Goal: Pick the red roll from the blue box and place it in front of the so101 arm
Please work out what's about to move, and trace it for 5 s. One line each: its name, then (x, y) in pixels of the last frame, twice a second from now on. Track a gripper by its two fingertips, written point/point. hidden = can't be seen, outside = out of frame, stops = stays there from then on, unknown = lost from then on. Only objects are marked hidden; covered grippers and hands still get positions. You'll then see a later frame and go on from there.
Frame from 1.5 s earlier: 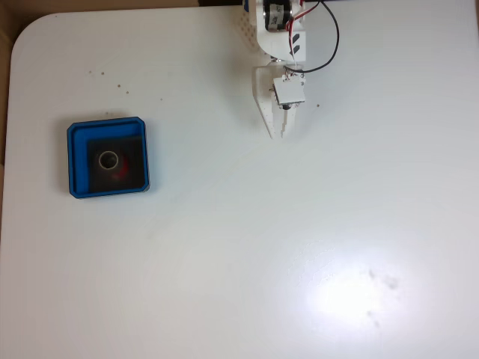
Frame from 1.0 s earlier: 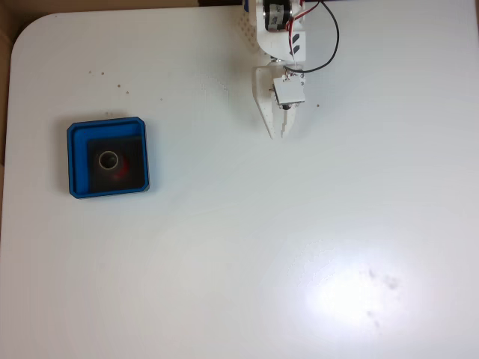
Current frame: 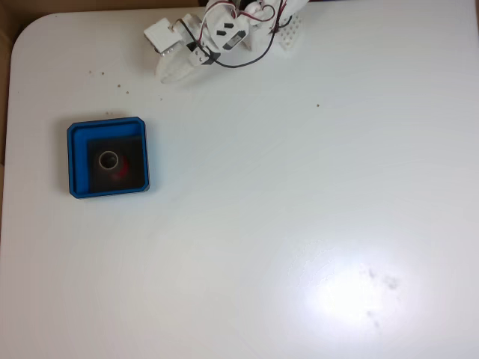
gripper: (155, 74)/(155, 74) (149, 66)/(149, 66) (137, 47)/(137, 47) (103, 72)/(103, 72) (64, 105)/(64, 105) (93, 131)/(93, 131) (103, 141)/(105, 155) (94, 150)/(96, 164) (103, 159)/(106, 174) (112, 163)/(115, 179) (119, 164)/(123, 180)

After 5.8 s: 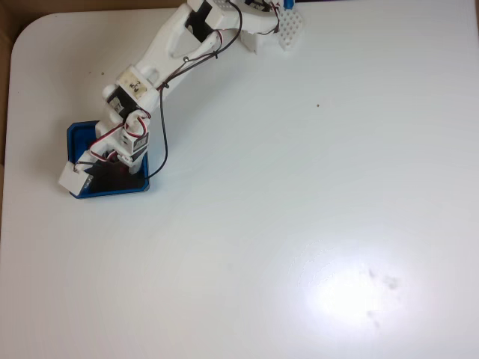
red tape roll: (115, 161) (101, 152) (70, 134) (101, 123) (218, 153) (253, 144) (267, 136) (270, 135) (265, 138) stops
gripper: (119, 163)/(121, 173) (119, 163)/(119, 164) (76, 140)/(76, 142) (108, 134)/(108, 135) (238, 172)/(239, 173) (266, 148)/(267, 149) (274, 142)/(275, 143) (284, 141)/(285, 141) (274, 142)/(280, 145) (275, 142)/(282, 144) (276, 126)/(284, 127)

